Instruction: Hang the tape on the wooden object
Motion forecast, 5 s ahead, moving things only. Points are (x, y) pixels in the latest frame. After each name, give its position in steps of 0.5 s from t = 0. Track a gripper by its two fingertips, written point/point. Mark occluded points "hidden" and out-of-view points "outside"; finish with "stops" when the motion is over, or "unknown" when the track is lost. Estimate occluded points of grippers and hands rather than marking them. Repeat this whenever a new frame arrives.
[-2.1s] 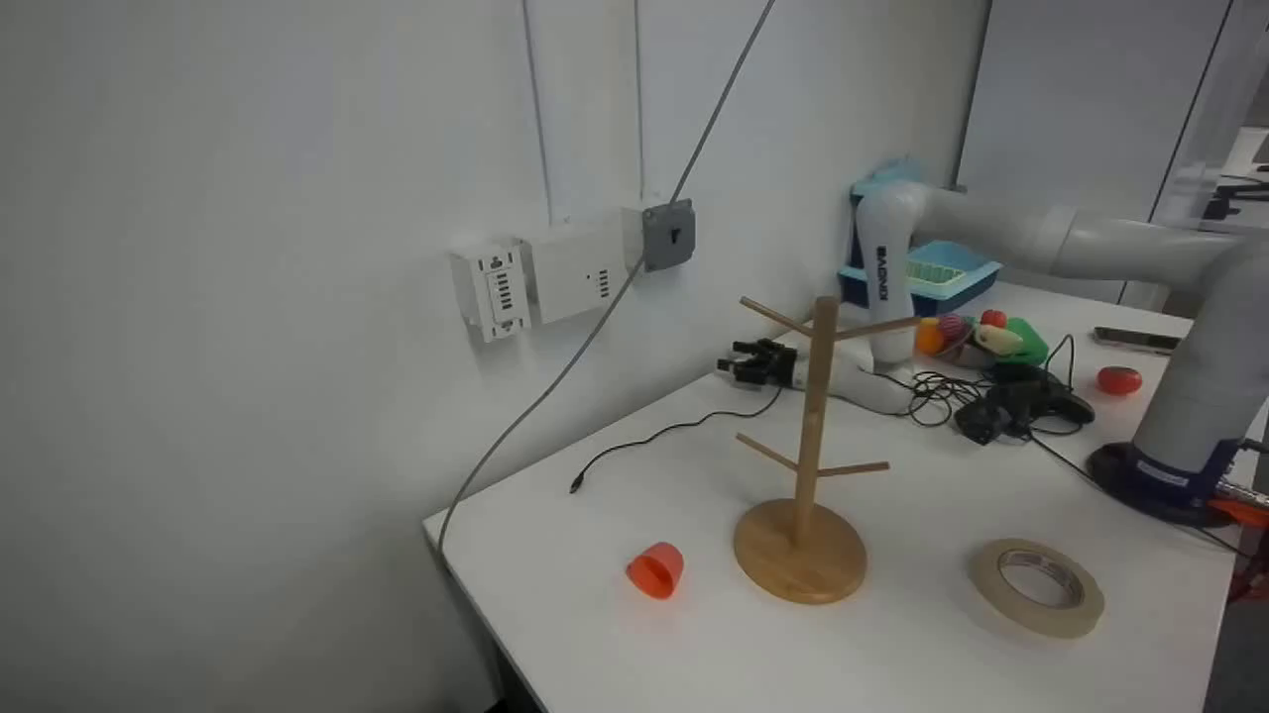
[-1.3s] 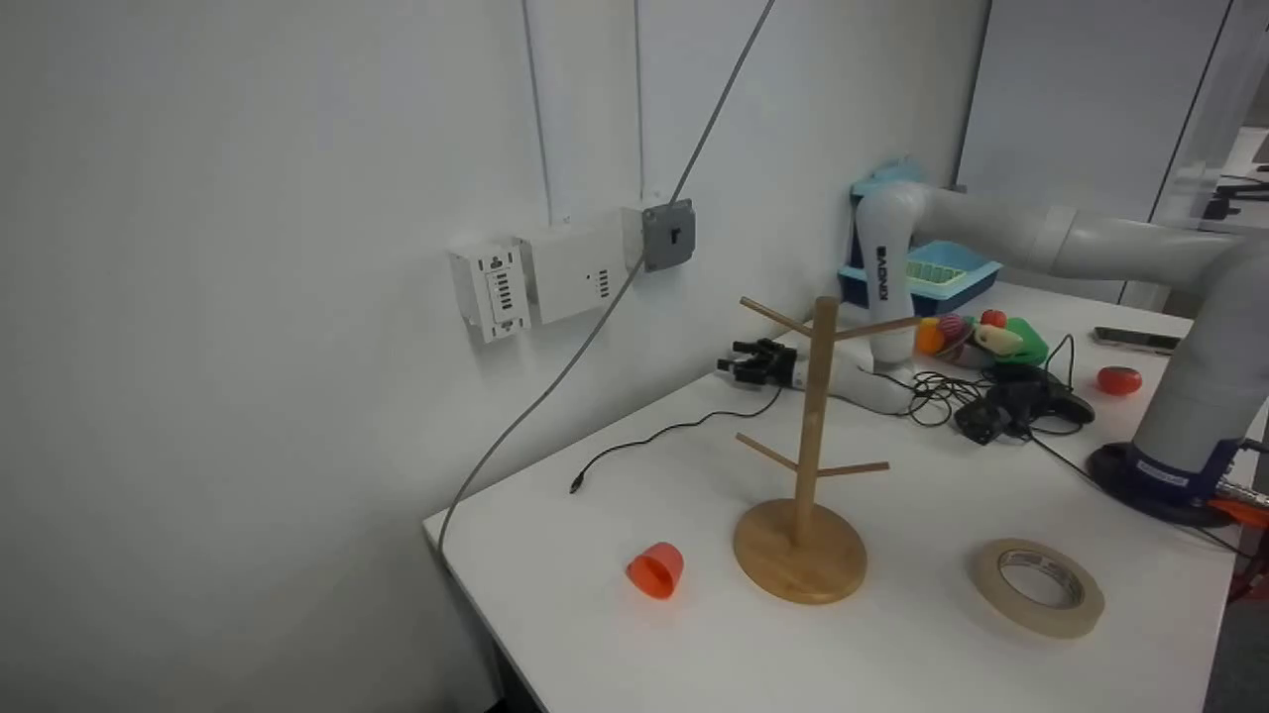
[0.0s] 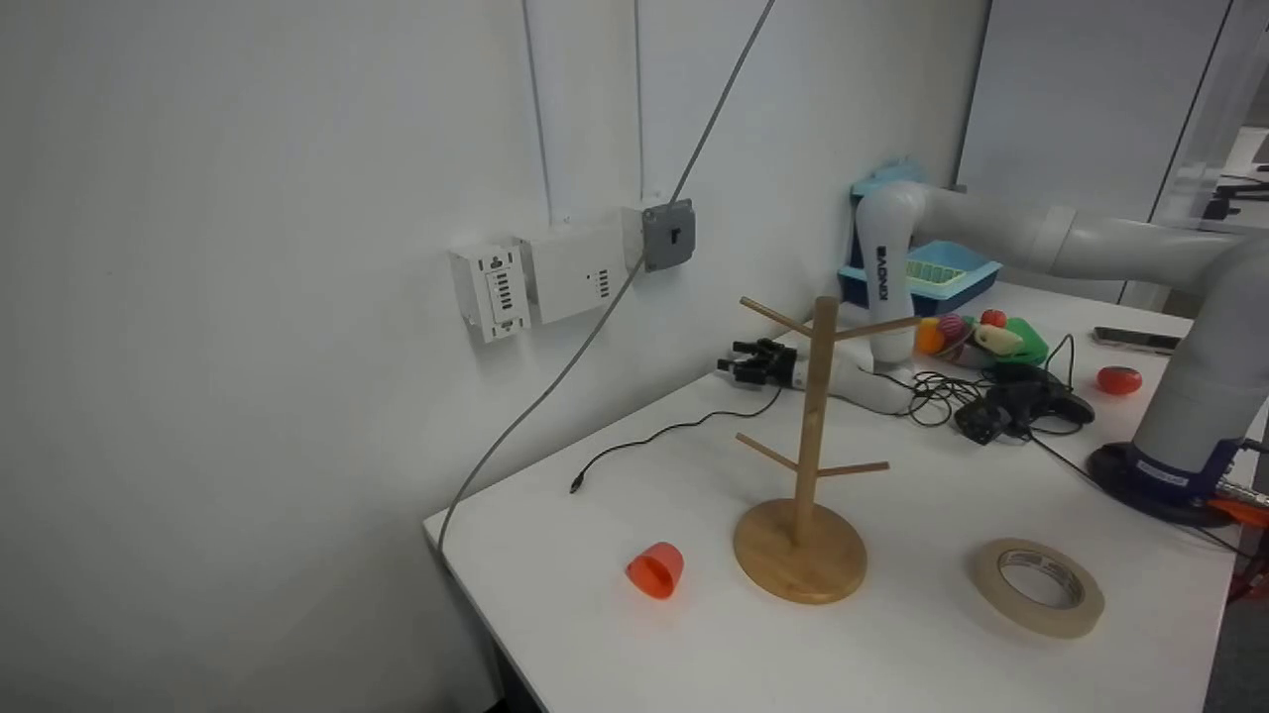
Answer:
gripper: outside outside outside (1252, 387)/(1213, 442) (1249, 392)/(1210, 448) (1214, 450)/(1167, 507) (1148, 486)/(1089, 537) (1117, 489)/(1050, 532) (1113, 488)/(1045, 531) (1128, 490)/(1060, 530) (1154, 493)/(1095, 533)

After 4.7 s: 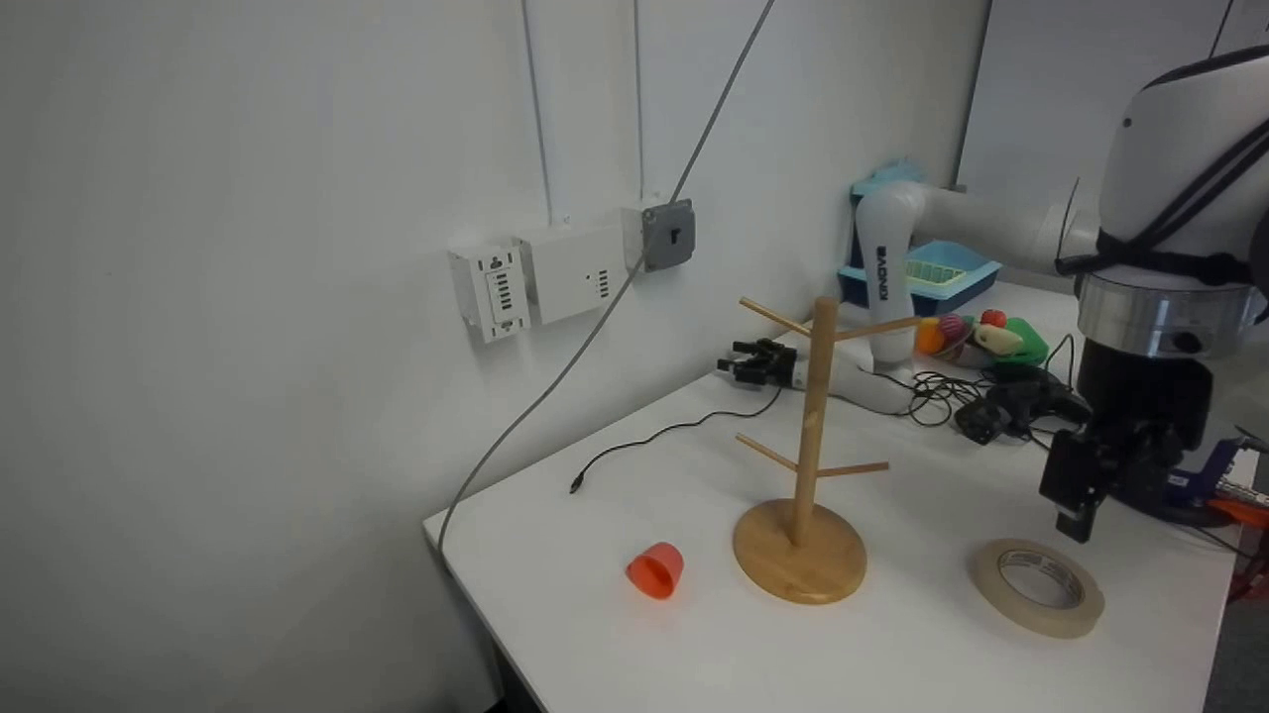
gripper: (1142, 491)/(1075, 529) (1157, 492)/(1100, 534) (1158, 492)/(1101, 534) (1160, 494)/(1102, 536) (1141, 484)/(1077, 520) (1090, 463)/(1024, 491) (1085, 477)/(1017, 504) (1084, 486)/(1017, 513) (1071, 540)/(1006, 566) (1067, 561)/(999, 582) (1061, 570)/(990, 587)

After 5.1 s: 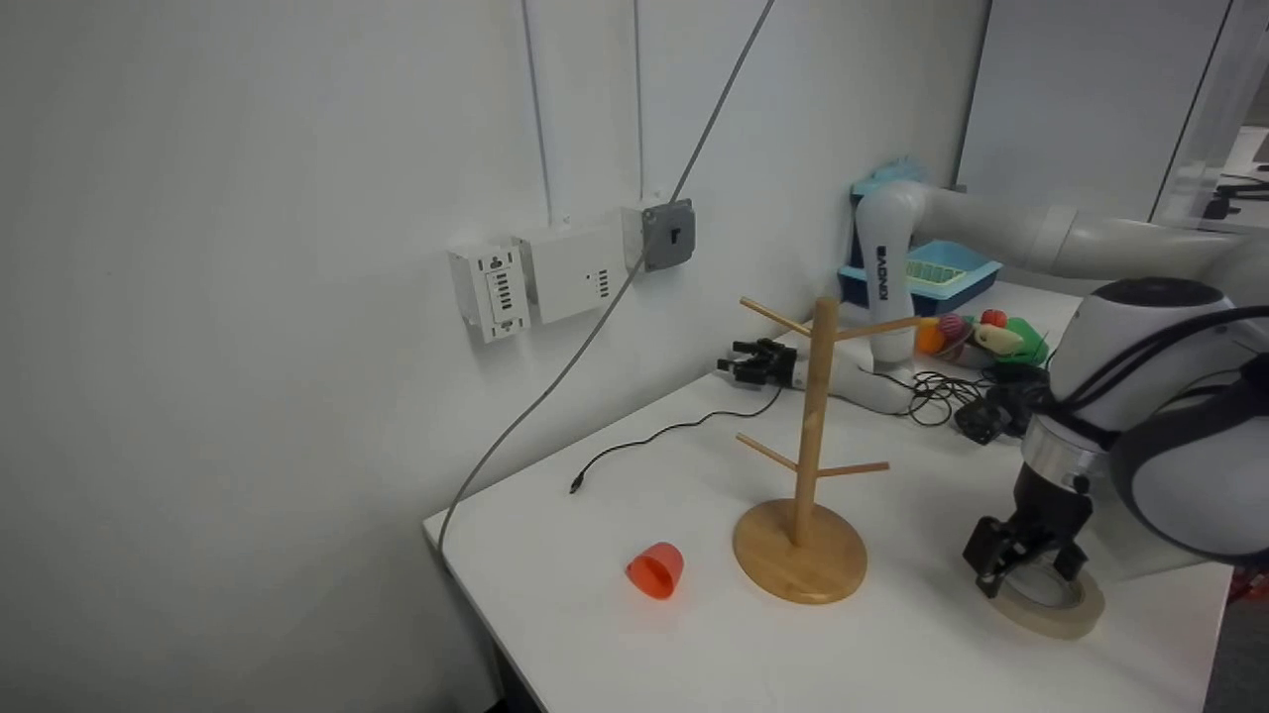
beige masking tape roll: (1037, 586) (1037, 586) (1038, 589) (1042, 593) (1038, 562) (1051, 519) (1079, 479) (1092, 466) (1065, 453) (1015, 446) (990, 438)
gripper: (1059, 571)/(989, 588) (1054, 581)/(984, 596) (1031, 590)/(988, 599) (1011, 589)/(994, 592) (1006, 560)/(988, 563) (1015, 513)/(998, 518) (1050, 475)/(1035, 482) (1071, 468)/(1059, 477) (1057, 458)/(1047, 468) (995, 445)/(984, 451) (970, 434)/(959, 438)

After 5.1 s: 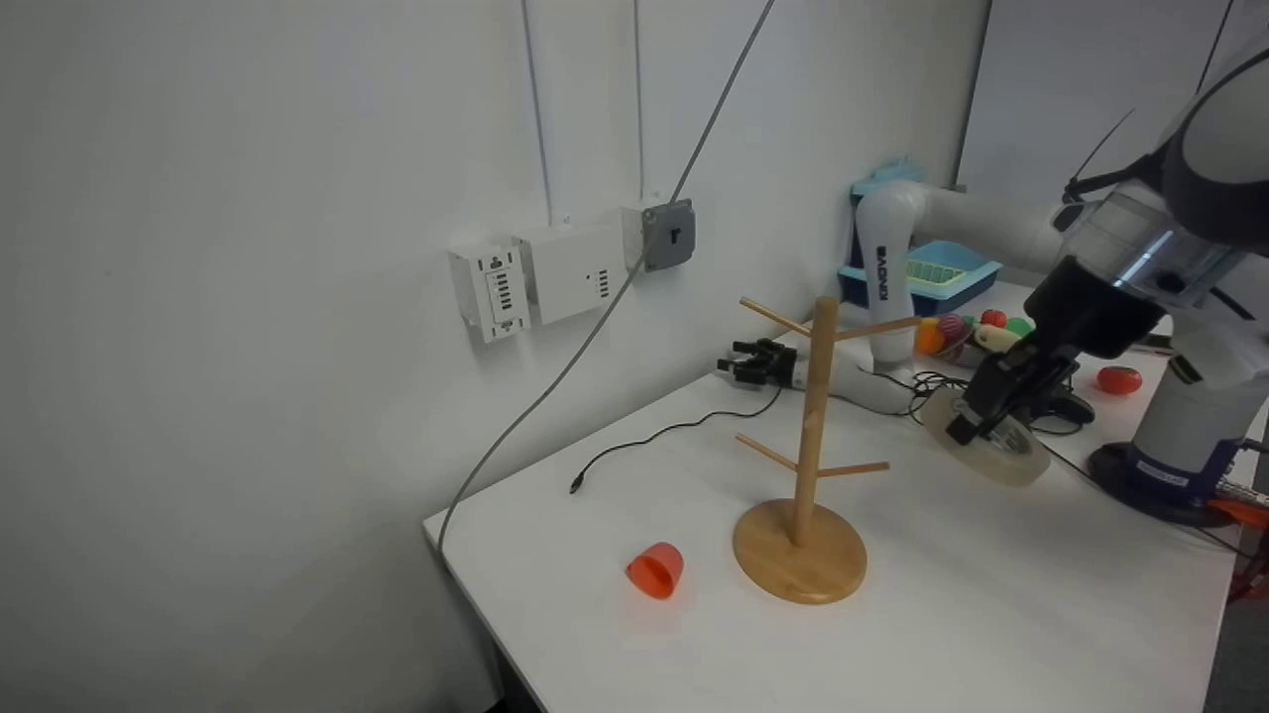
beige masking tape roll: (986, 436) (994, 443) (1002, 451) (1021, 460) (1021, 461) (1020, 464) (1018, 469) (1033, 466) (1015, 442) (989, 401) (979, 370)
gripper: (970, 433)/(959, 436) (975, 437)/(963, 440) (983, 446)/(971, 449) (1007, 459)/(997, 465) (1008, 462)/(999, 468) (1006, 466)/(996, 473) (1003, 470)/(994, 478) (1028, 468)/(1020, 476) (1008, 441)/(1000, 449) (982, 403)/(974, 411) (970, 370)/(961, 376)

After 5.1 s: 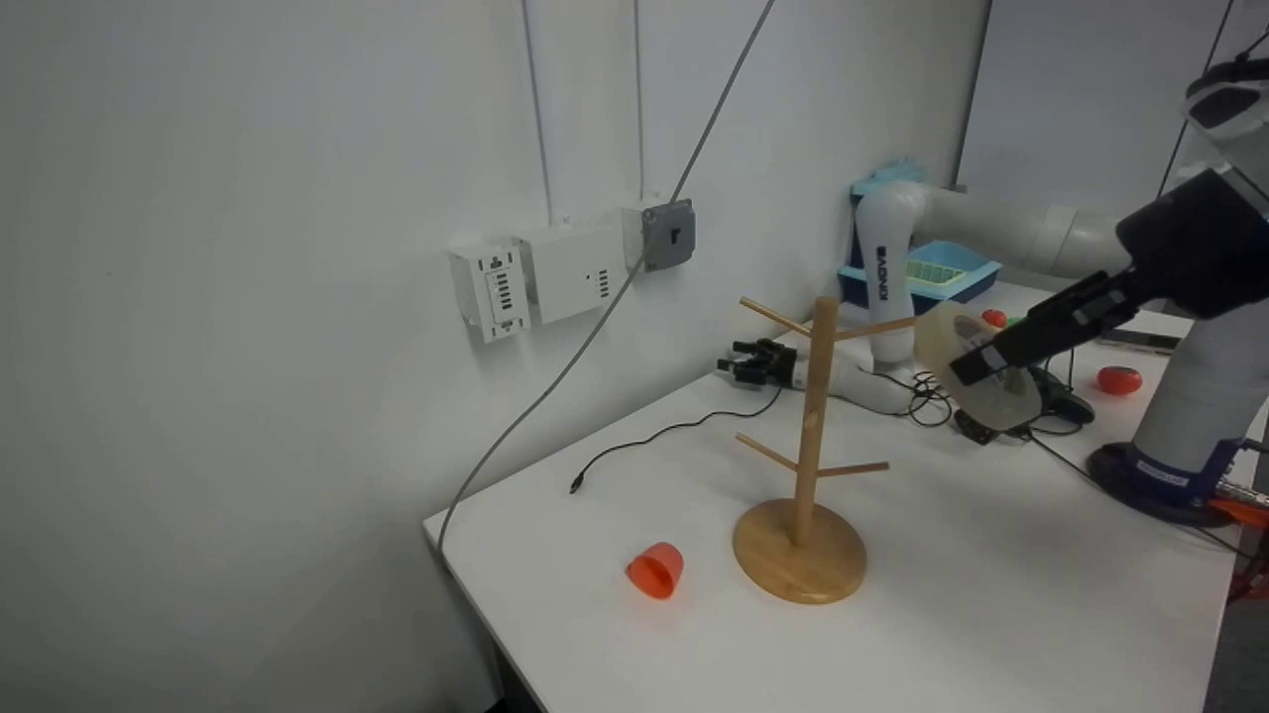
beige masking tape roll: (978, 366) (975, 345) (973, 324) (966, 303) (979, 296) (992, 290) (995, 294) (970, 321) (965, 312) (960, 317) (850, 350)
gripper: (970, 366)/(961, 372) (968, 345)/(959, 350) (965, 322)/(955, 328) (960, 302)/(951, 306) (968, 311)/(958, 315) (989, 277)/(979, 278) (991, 290)/(983, 290) (968, 316)/(963, 318) (966, 305)/(961, 307) (962, 308)/(957, 310) (941, 339)/(926, 347)

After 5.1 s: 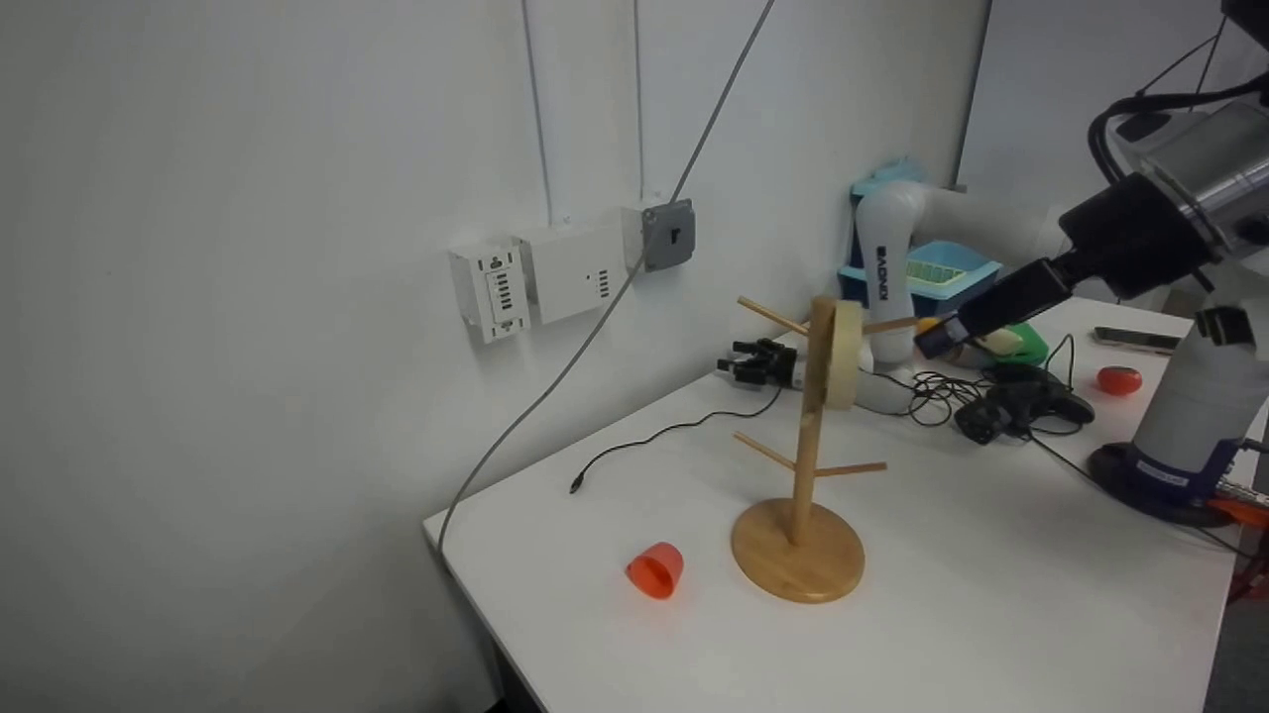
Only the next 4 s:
gripper: (941, 341)/(924, 350) (954, 360)/(930, 373) (1008, 401)/(983, 420) (1052, 391)/(1030, 412) stops

